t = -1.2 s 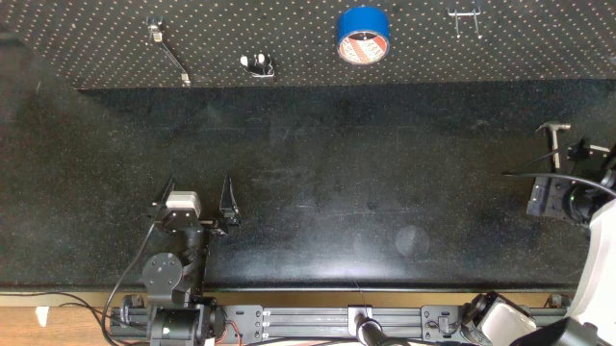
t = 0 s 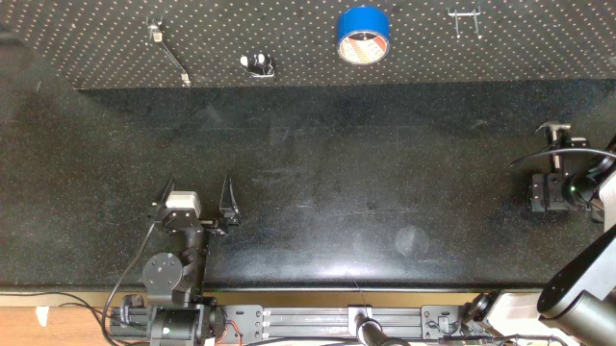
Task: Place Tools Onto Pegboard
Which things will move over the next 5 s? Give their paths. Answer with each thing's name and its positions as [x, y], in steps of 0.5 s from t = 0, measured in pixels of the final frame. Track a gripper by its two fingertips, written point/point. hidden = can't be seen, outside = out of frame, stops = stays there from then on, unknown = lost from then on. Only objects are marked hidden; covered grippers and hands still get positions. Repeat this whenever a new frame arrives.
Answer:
small claw hammer: [556, 162] [556, 162] [556, 162] [553, 161] [489, 75] [474, 75] [463, 71] [462, 44] stops
right gripper: [531, 185]/[574, 183] [541, 184]/[567, 182] [553, 182]/[561, 181] [551, 179]/[558, 178] [482, 99]/[492, 100] [468, 99]/[478, 100] [458, 95]/[468, 96] [449, 111]/[507, 104] [452, 153]/[512, 149] [453, 167]/[513, 163] [454, 170]/[513, 166]

